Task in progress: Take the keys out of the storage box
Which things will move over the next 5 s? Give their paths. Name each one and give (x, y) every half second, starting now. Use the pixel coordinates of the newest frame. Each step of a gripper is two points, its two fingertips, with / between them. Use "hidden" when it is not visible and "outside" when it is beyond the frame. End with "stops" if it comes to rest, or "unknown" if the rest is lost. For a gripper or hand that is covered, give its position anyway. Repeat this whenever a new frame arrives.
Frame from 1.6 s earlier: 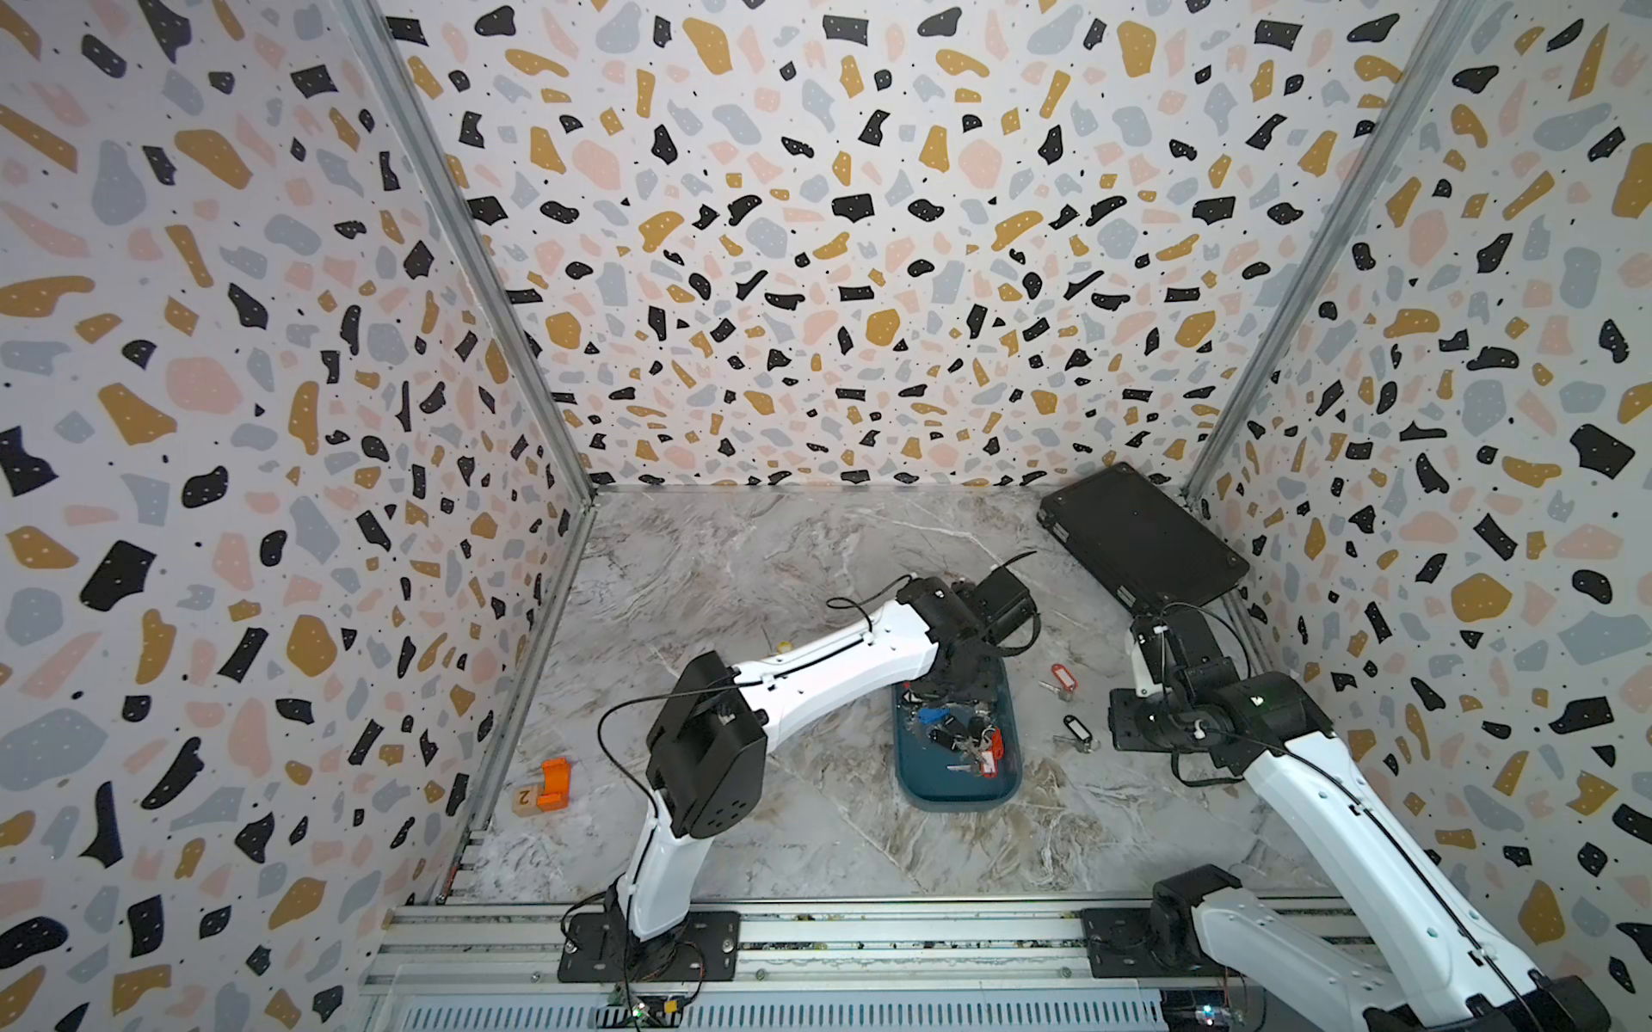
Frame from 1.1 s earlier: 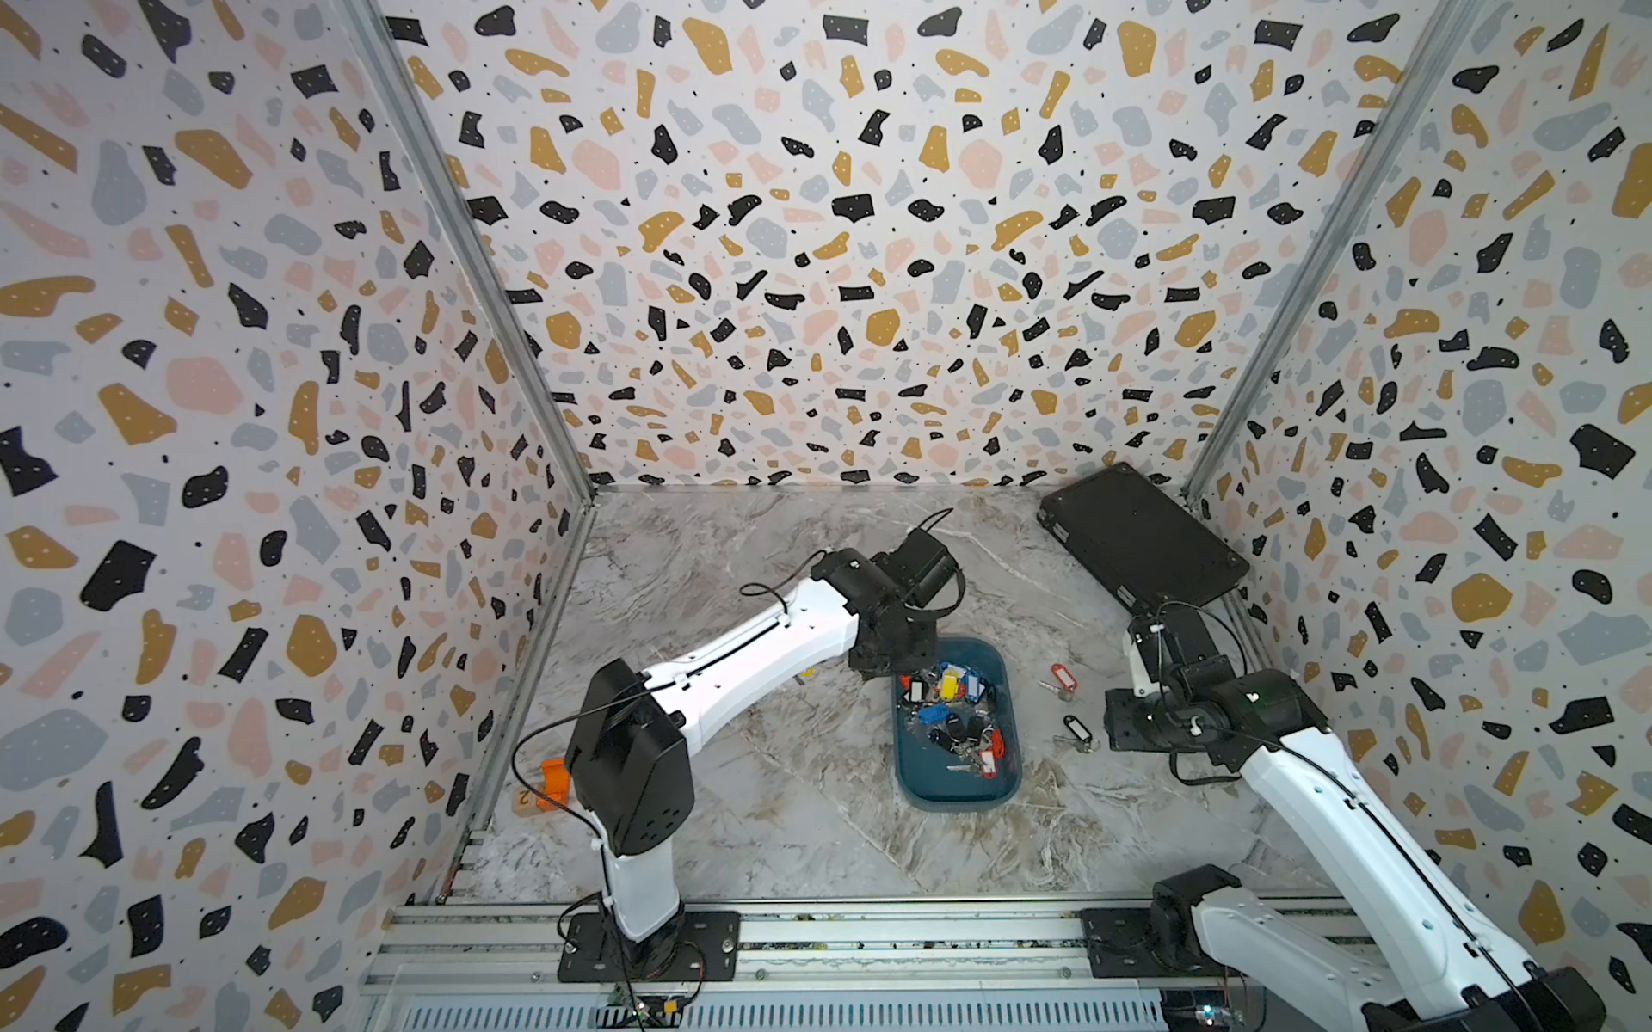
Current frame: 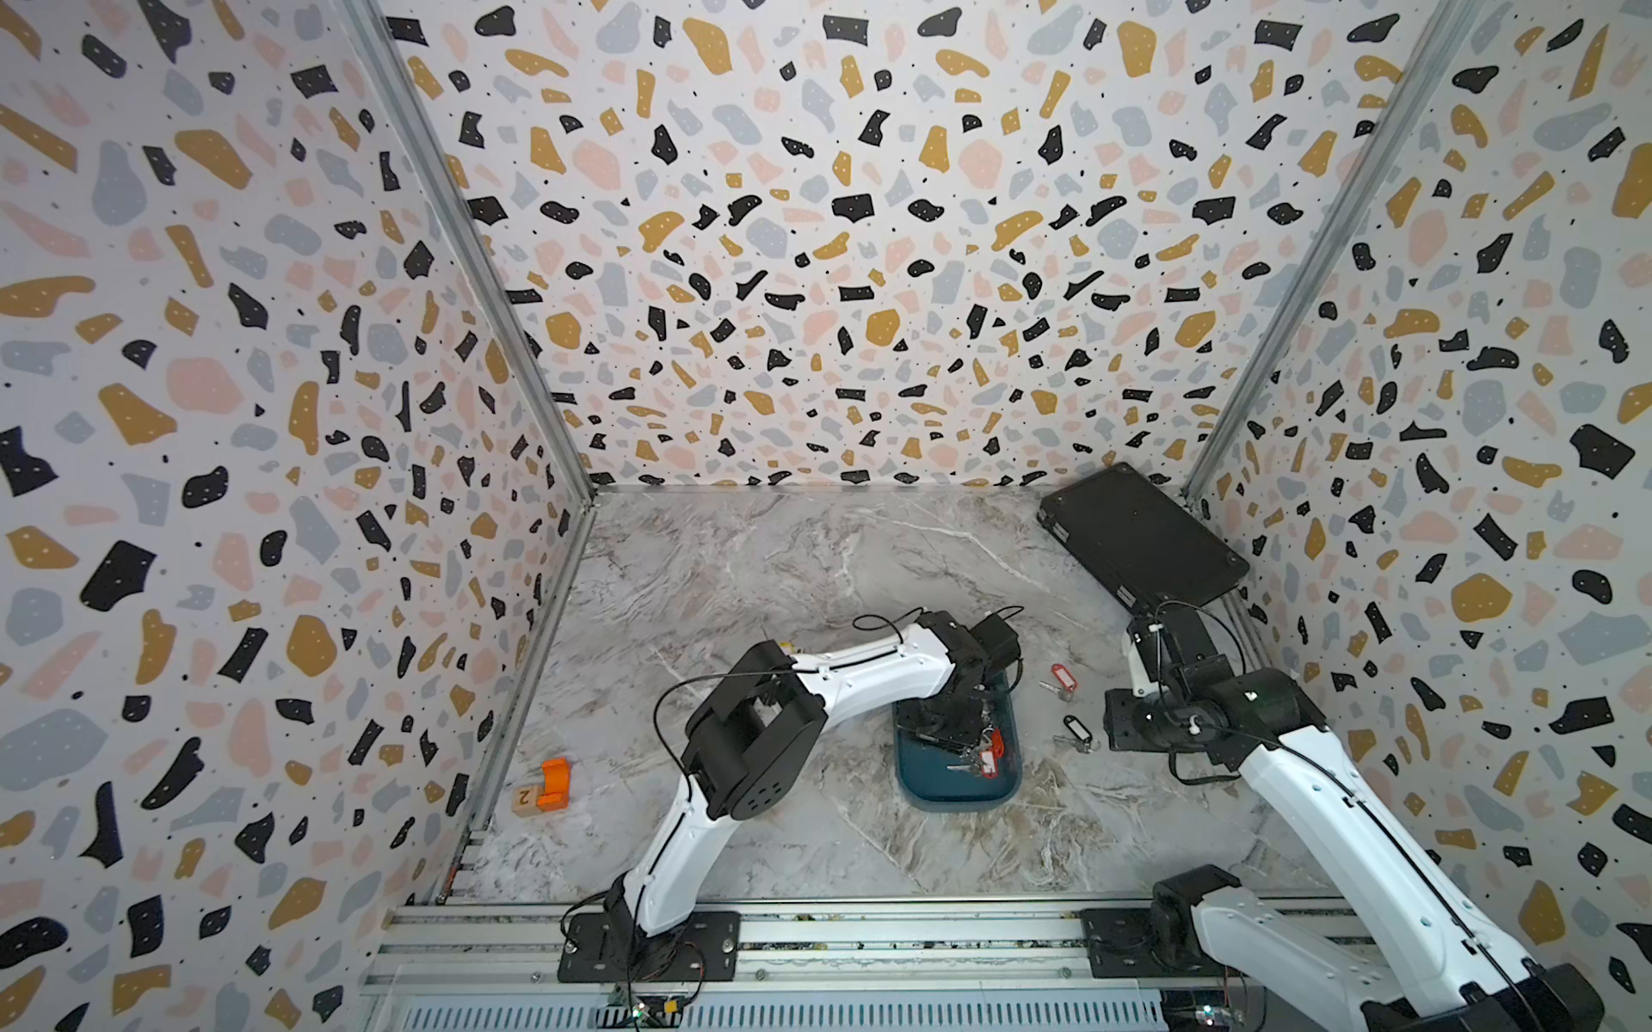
key with black tag: (947, 738) hidden hidden hidden (759, 689) stops
key with black tag: hidden hidden (973, 735) (973, 735) (973, 735) (973, 735) (973, 735) (973, 734) (973, 731) hidden (1076, 642)
left gripper: (939, 738)/(955, 740) (937, 727)/(951, 730) (935, 716)/(946, 719) (838, 662)/(848, 662) (754, 678)/(766, 676) (749, 662)/(766, 649) stops
right gripper: (1107, 707)/(1112, 740) (1107, 707)/(1112, 740) (1107, 707)/(1112, 740) (1105, 707)/(1111, 740) (1078, 715)/(1087, 747) (1036, 713)/(1049, 744) (986, 721)/(1005, 740) (956, 727)/(977, 736) (962, 726)/(976, 731) (976, 698)/(985, 702) (1042, 657)/(1050, 662)

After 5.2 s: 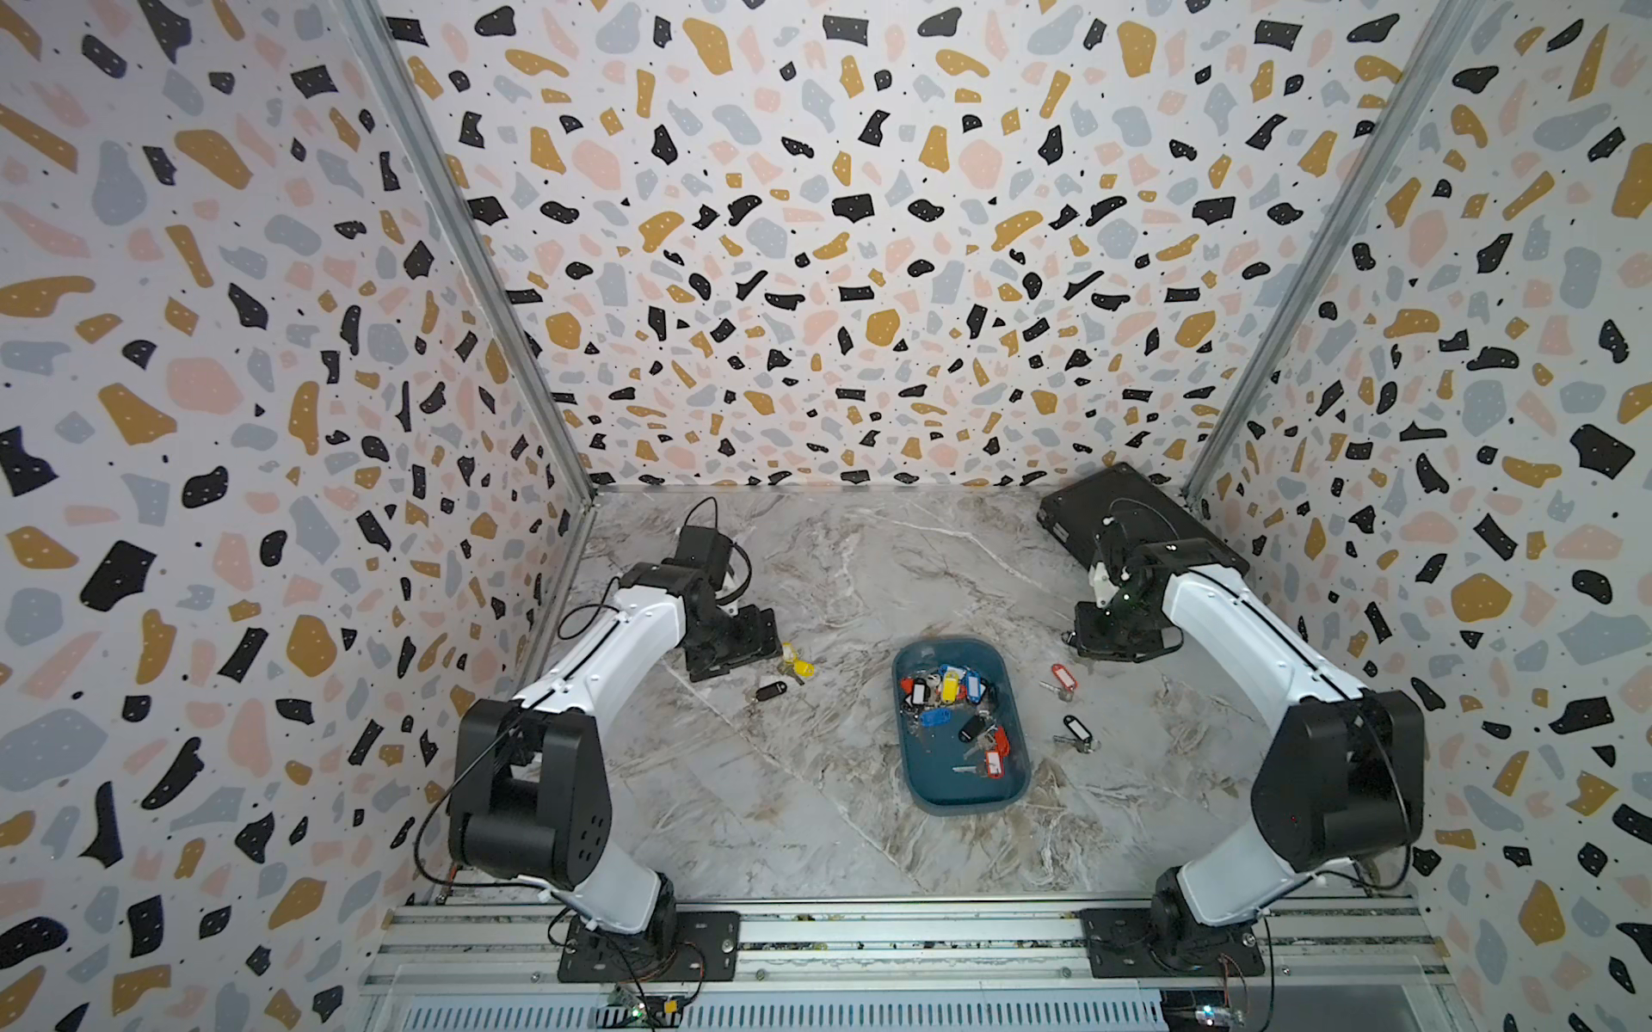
key with black tag: (1076, 642) (1105, 668) (1112, 686) stops
key with black and white tag: (973, 689) (973, 689) (973, 689) (973, 689) (973, 689) hidden hidden hidden hidden (950, 748) (950, 748)
left gripper: (756, 658)/(774, 642) (759, 658)/(777, 642) (764, 658)/(782, 640) (860, 681)/(872, 655) (924, 686)/(947, 676) (965, 717)/(991, 707) (971, 728)/(996, 717) (974, 729)/(993, 721) (963, 732)/(979, 727) (941, 736)/(958, 735) (932, 738)/(949, 738)
right gripper: (1082, 642)/(1089, 648) (1097, 658)/(1107, 663) (1115, 653)/(1141, 666) (1131, 712)/(1141, 740) stops

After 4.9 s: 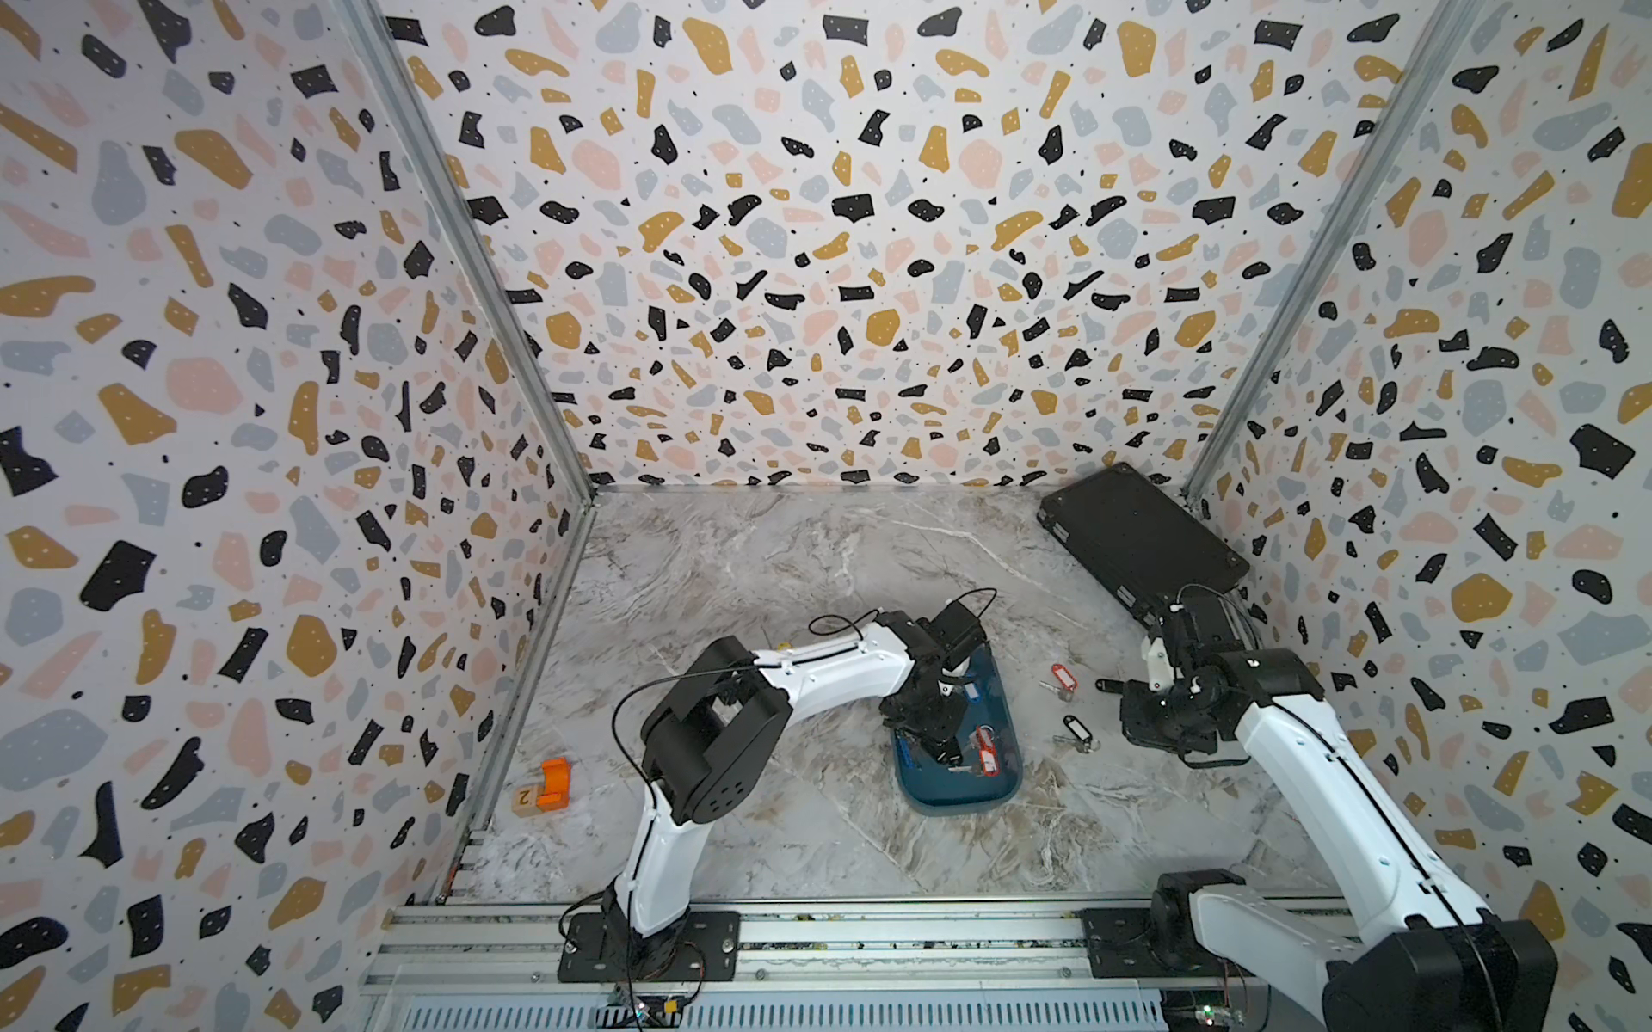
key with black tag: hidden hidden hidden (756, 653) (740, 675) (720, 702) stops
left gripper: (932, 738)/(950, 738) (933, 738)/(947, 738) (913, 724)/(923, 724) (806, 654)/(816, 654) (747, 662)/(762, 657) (699, 689)/(720, 679) (706, 652)/(722, 636) (720, 639)/(735, 621) stops
right gripper: (1126, 712)/(1136, 740) (1124, 712)/(1134, 740) (1122, 712)/(1133, 740) (1121, 712)/(1131, 740) (1117, 712)/(1127, 740) (1112, 712)/(1123, 740) (1048, 714)/(1061, 740) (961, 727)/(984, 734) (936, 734)/(962, 737) stops

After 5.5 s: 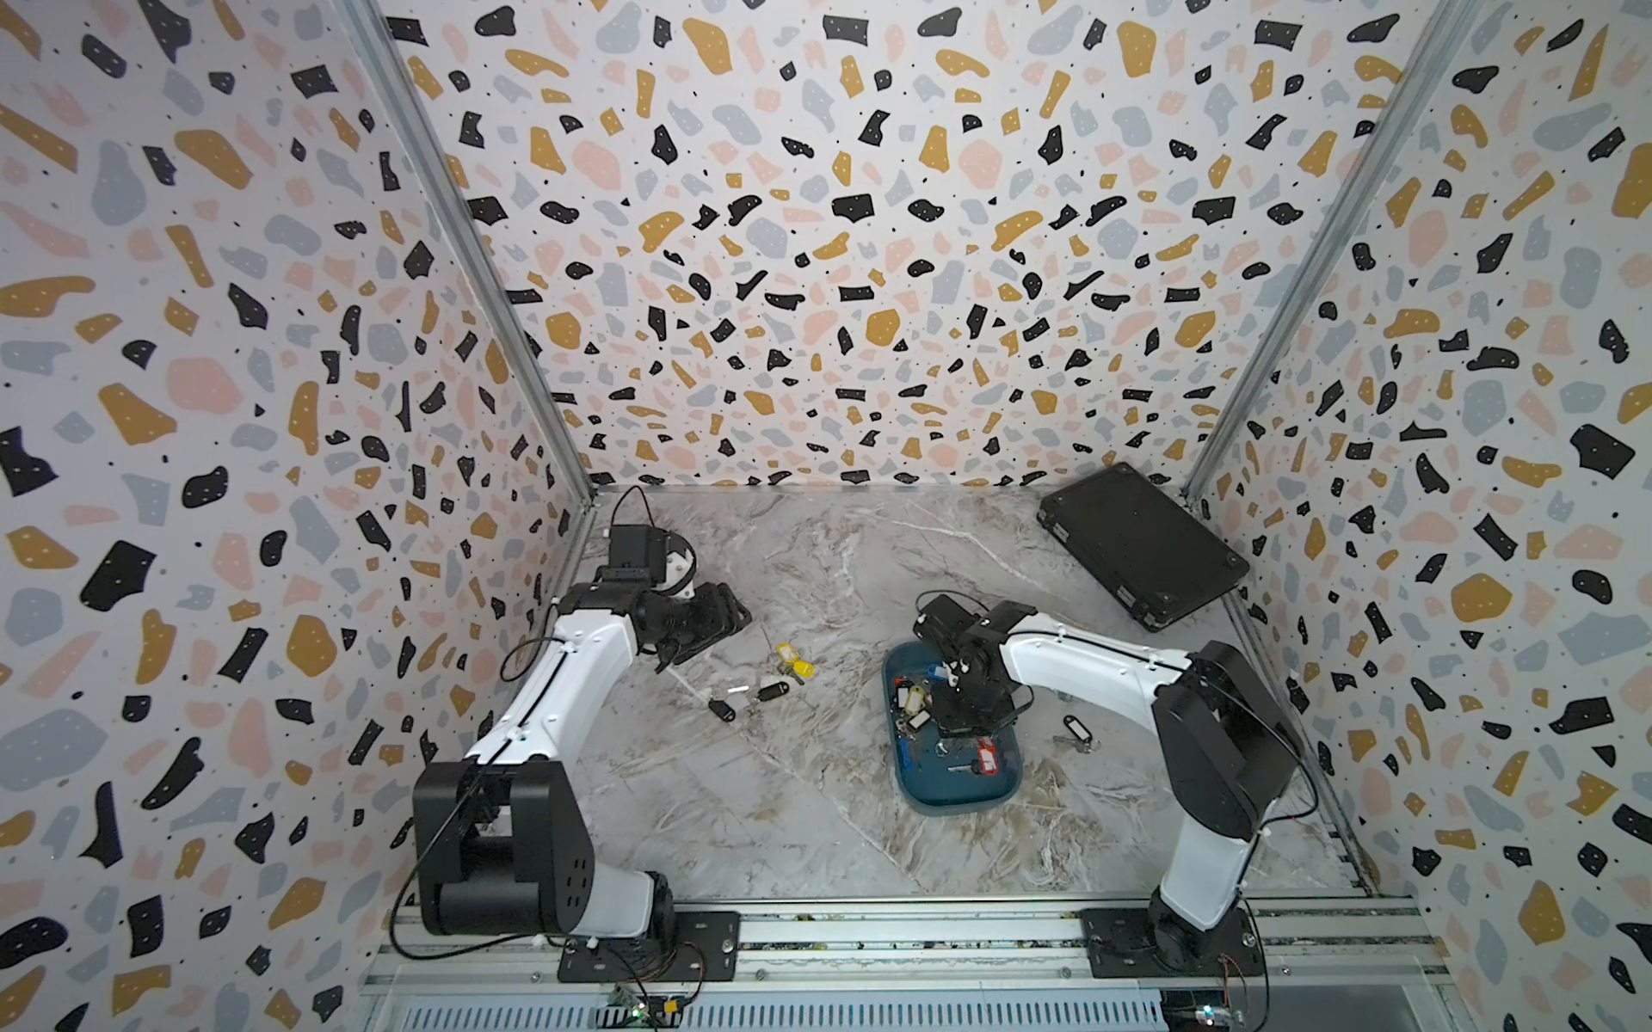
left gripper: (733, 635)/(749, 617) (733, 632)/(751, 614) (736, 632)/(752, 614) (736, 632)/(754, 614) (738, 632)/(756, 614) (751, 633)/(767, 616) (869, 648)/(893, 640) (922, 679)/(950, 674) stops
right gripper: (950, 728)/(960, 730) (971, 712)/(981, 715) (1058, 678)/(1068, 684) (1095, 706)/(1109, 713) (1114, 700)/(1132, 711) (1101, 688)/(1121, 704) (1117, 708)/(1132, 733) stops

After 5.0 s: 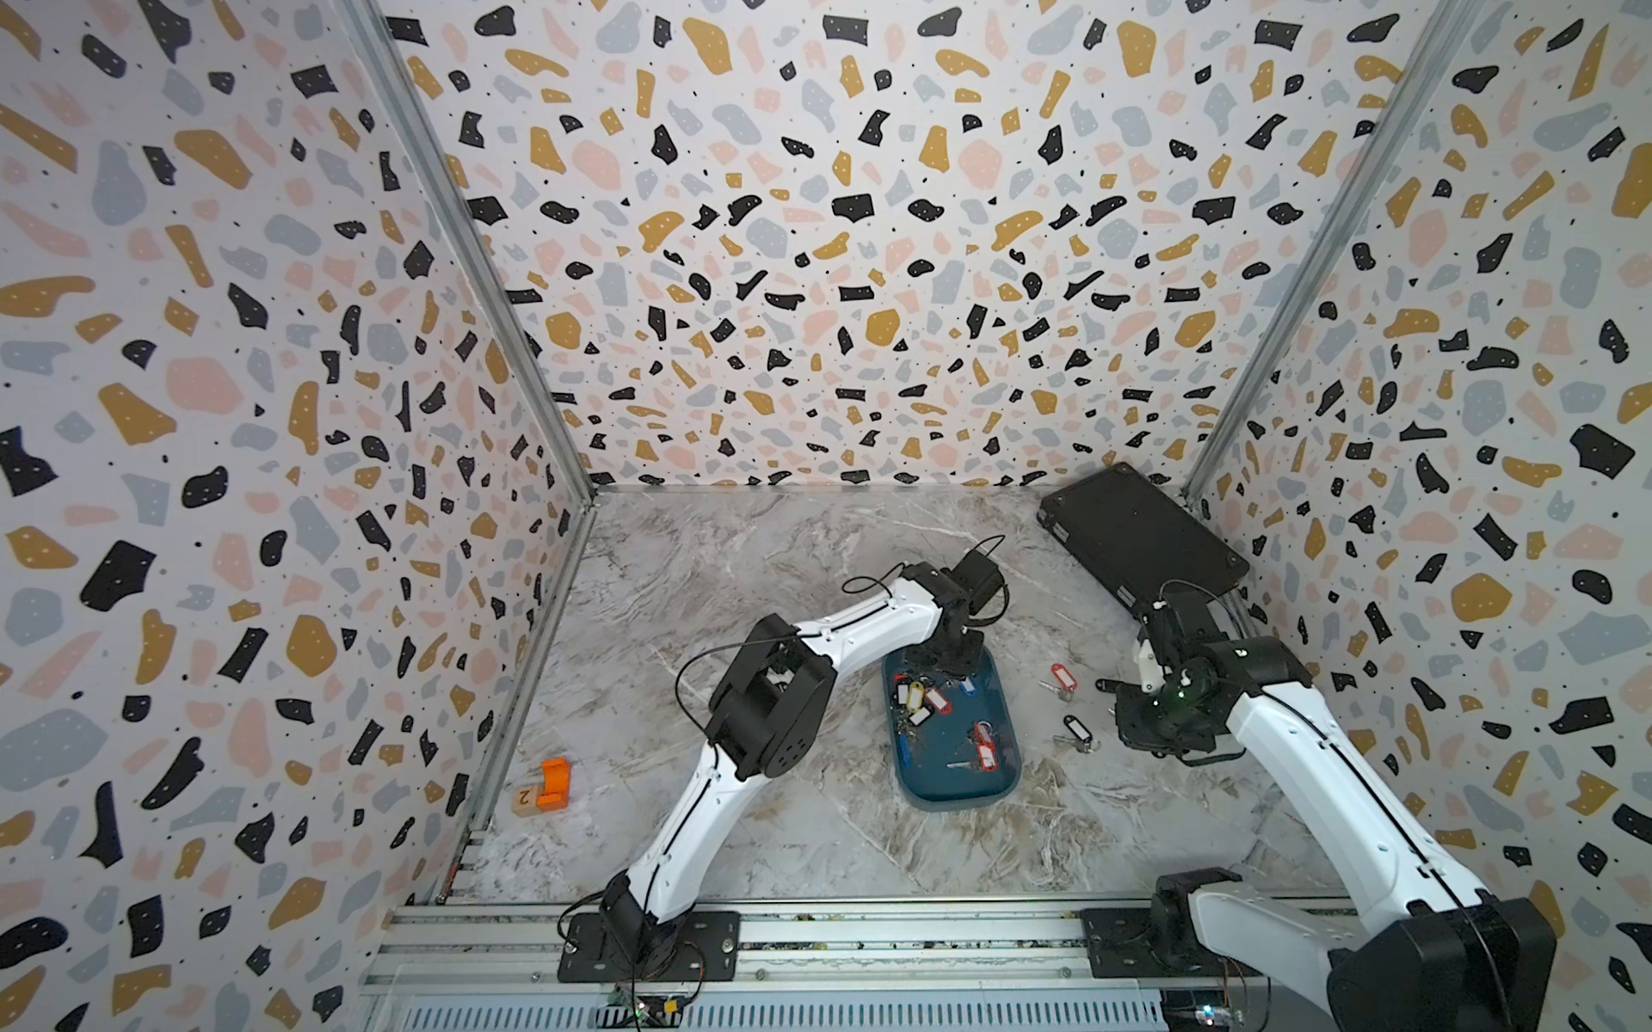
left gripper: (934, 679)/(950, 676) (934, 673)/(945, 673) (929, 673)/(939, 673) (902, 648)/(912, 648) (807, 648)/(817, 648) (790, 725)/(801, 724) (790, 718)/(811, 712) (786, 705)/(803, 689) stops
right gripper: (1118, 715)/(1131, 743) (1118, 715)/(1131, 743) (1118, 715)/(1131, 743) (1116, 715)/(1129, 743) (1115, 715)/(1128, 743) (1112, 715)/(1125, 743) (1106, 715)/(1119, 743) (1006, 669)/(1023, 696) (948, 669)/(975, 679) (940, 666)/(968, 673) (947, 703)/(971, 708)

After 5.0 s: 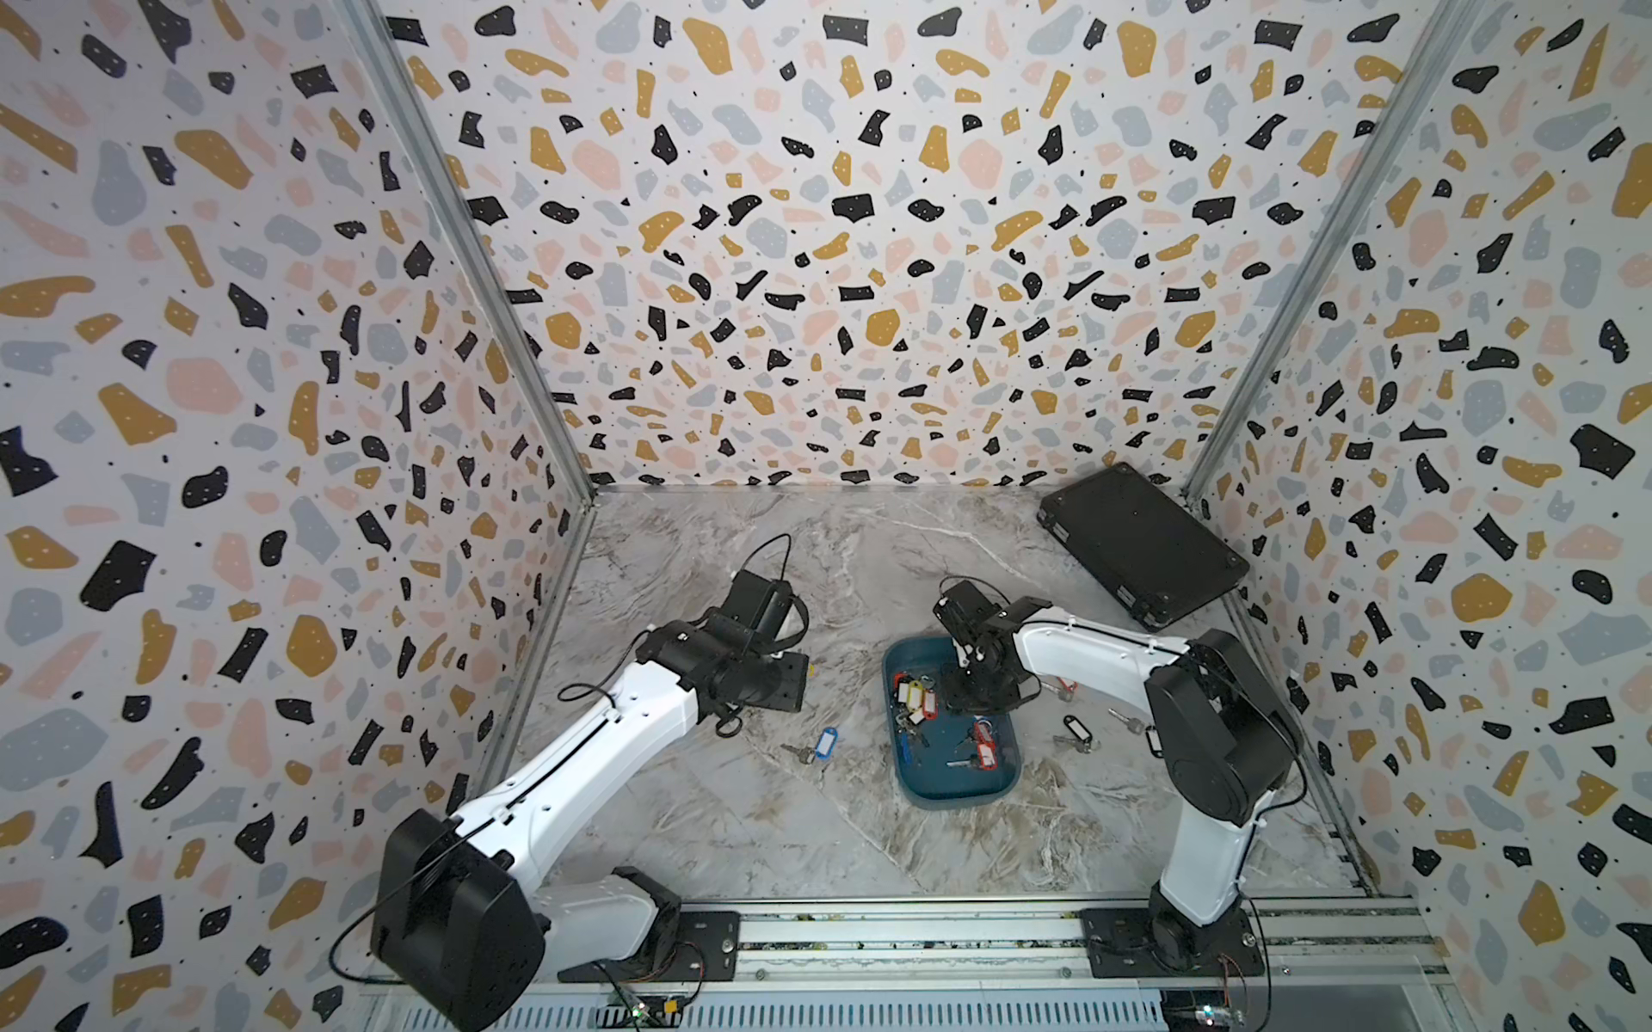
key with blue tag: hidden (971, 707) (971, 705) (973, 702) hidden (1079, 646) stops
left gripper: (787, 709)/(803, 691) (787, 709)/(803, 691) (787, 709)/(803, 691) (787, 709)/(803, 691) (788, 709)/(803, 691) (798, 711)/(814, 693) (840, 718)/(857, 700) (881, 726)/(901, 708) (914, 731)/(936, 716) (935, 735)/(960, 726) (955, 738)/(983, 735)
right gripper: (947, 704)/(971, 709) (945, 686)/(971, 691) (948, 686)/(965, 690) (972, 669)/(982, 672) (1040, 623)/(1050, 629) (1083, 636)/(1094, 645) (1103, 666)/(1115, 684) (1124, 696)/(1136, 722) (1135, 715)/(1148, 746) stops

